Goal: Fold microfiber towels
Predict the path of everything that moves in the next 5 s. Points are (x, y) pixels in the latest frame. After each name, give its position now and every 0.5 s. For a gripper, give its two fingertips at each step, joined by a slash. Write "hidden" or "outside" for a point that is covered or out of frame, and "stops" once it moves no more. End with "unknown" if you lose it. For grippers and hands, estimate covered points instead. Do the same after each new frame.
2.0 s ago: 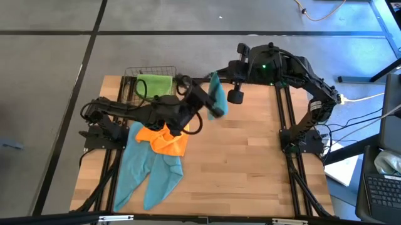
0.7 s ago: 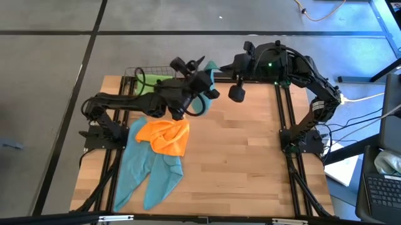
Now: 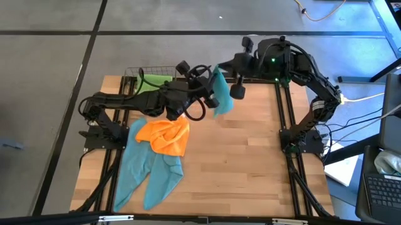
teal microfiber towel: (222, 92) (220, 97) (218, 101) (218, 104) (225, 108) (218, 113) (215, 116) (215, 114) (213, 110) (215, 114) (215, 119)
robot's left gripper: (211, 66)/(217, 73) (214, 75)/(219, 83) (210, 76)/(216, 83) (214, 65)/(220, 72) (227, 75)/(227, 82) (217, 77)/(214, 81) (218, 94)/(214, 97) (221, 86)/(219, 90) (217, 77)/(215, 80) (212, 83)/(211, 84) (217, 85)/(215, 87)
robot's right gripper: (217, 67)/(217, 66) (221, 77)/(221, 76) (221, 81)/(221, 80) (227, 72)/(227, 71) (229, 80)/(229, 79) (227, 83)/(227, 83) (220, 86)/(220, 86) stops

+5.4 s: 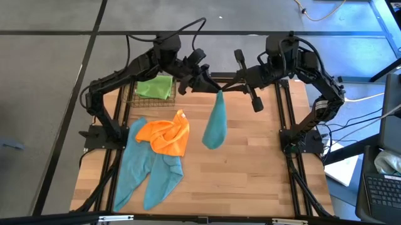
teal microfiber towel: (216, 123) (220, 123) (223, 123) (217, 123) (210, 116) (202, 108) (194, 105) (189, 106) (188, 107) (184, 97) (182, 95)
robot's left gripper: (219, 90)/(217, 92) (223, 96)/(220, 97) (228, 98)/(226, 100) (225, 102)/(225, 103) (220, 95)/(220, 95) (204, 95)/(204, 95) (193, 89)/(193, 89) (192, 84)/(192, 84) (188, 77)/(188, 77) (184, 75)/(184, 75) (176, 71)/(176, 71)
robot's right gripper: (220, 91)/(220, 90) (224, 92)/(223, 92) (226, 96)/(226, 96) (226, 96)/(226, 96) (221, 91)/(221, 89) (206, 88)/(202, 78) (198, 97)/(193, 88) (188, 93)/(183, 82) (193, 92)/(188, 83) (192, 91)/(188, 84) (190, 97)/(187, 93)

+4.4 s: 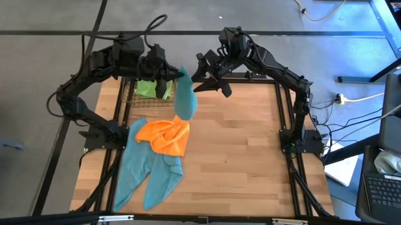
teal microfiber towel: (185, 97) (182, 95) (180, 94) (177, 92) (174, 90) (183, 94) (200, 92) (214, 93) (221, 92) (232, 95) (242, 99)
robot's left gripper: (183, 75)/(183, 75) (179, 72)/(179, 72) (168, 62)/(168, 62) (167, 60)/(167, 60) (164, 60)/(164, 60) (173, 71)/(173, 71) (184, 77)/(184, 77) (195, 81)/(195, 81) (201, 81)/(201, 81) (206, 77)/(207, 80) (214, 86)/(214, 87)
robot's right gripper: (194, 91)/(189, 84) (190, 97)/(187, 93) (195, 105)/(194, 103) (197, 108)/(196, 107) (198, 113)/(198, 112) (209, 95)/(209, 95) (232, 86)/(232, 85) (240, 80)/(240, 80) (247, 78)/(247, 77) (249, 78)/(249, 78) (251, 77)/(251, 77)

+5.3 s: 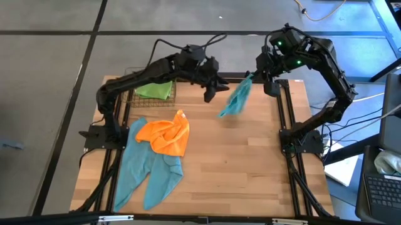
teal microfiber towel: (237, 97) (234, 97) (230, 97) (229, 97) (232, 96) (235, 95) (236, 92) (235, 92) (234, 95) (233, 97) (233, 100)
robot's left gripper: (228, 84)/(229, 89) (239, 82)/(241, 88) (244, 78)/(246, 84) (237, 79)/(241, 86) (228, 82)/(231, 88) (227, 84)/(230, 90) (229, 91)/(234, 97) (228, 91)/(233, 97) (216, 99)/(221, 105) (210, 100)/(215, 105) (207, 104)/(211, 109)
robot's right gripper: (250, 78)/(250, 78) (250, 78)/(250, 78) (244, 82)/(244, 82) (242, 77)/(242, 77) (243, 78)/(243, 78) (243, 78)/(243, 78) (243, 72)/(243, 71) (241, 72)/(241, 72) (241, 74)/(241, 74) (240, 78)/(240, 77) (242, 80)/(242, 79)

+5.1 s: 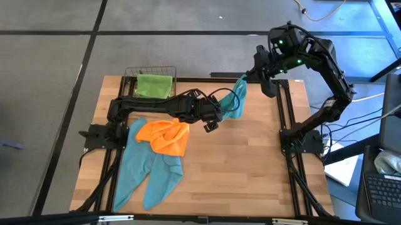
teal microfiber towel: (234, 101) (234, 103) (234, 105) (234, 106) (235, 107) (237, 107) (238, 108) (237, 108) (232, 105) (222, 96) (220, 94)
robot's left gripper: (207, 105)/(210, 109) (204, 110)/(204, 110) (209, 119)/(210, 124) (212, 117)/(214, 125) (215, 118)/(218, 126) (217, 119)/(220, 127) (217, 117)/(220, 124) (216, 114)/(217, 115) (203, 97)/(203, 97) (196, 80)/(196, 80) (195, 79)/(195, 79)
robot's right gripper: (243, 80)/(243, 79) (245, 80)/(245, 80) (245, 81)/(245, 80) (246, 86)/(246, 85) (247, 86)/(247, 86) (248, 87)/(248, 87) (248, 88)/(248, 87) (249, 88)/(249, 87) (248, 88)/(248, 88) (245, 89)/(245, 88) (245, 83)/(245, 82)

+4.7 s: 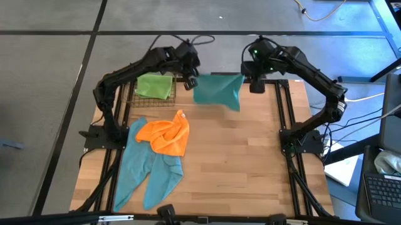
teal microfiber towel: (219, 90) (221, 97) (212, 103) (214, 94) (214, 91) (221, 89) (242, 94) (226, 102) (227, 99) (224, 98) (220, 99)
robot's left gripper: (193, 72)/(193, 72) (195, 101)/(195, 101) (189, 95)/(189, 95) (184, 76)/(184, 76) (184, 75)/(184, 75) (181, 73)/(181, 73) (193, 75)/(193, 75) (219, 78)/(220, 82) (229, 82)/(233, 88) (229, 80)/(233, 86) (222, 75)/(228, 82)
robot's right gripper: (245, 75)/(245, 74) (242, 100)/(242, 100) (243, 110)/(243, 110) (243, 85)/(243, 85) (241, 83)/(241, 83) (250, 70)/(251, 70) (238, 83)/(238, 83) (235, 79)/(235, 79) (233, 80)/(233, 79) (229, 81)/(230, 81) (227, 81)/(227, 80)

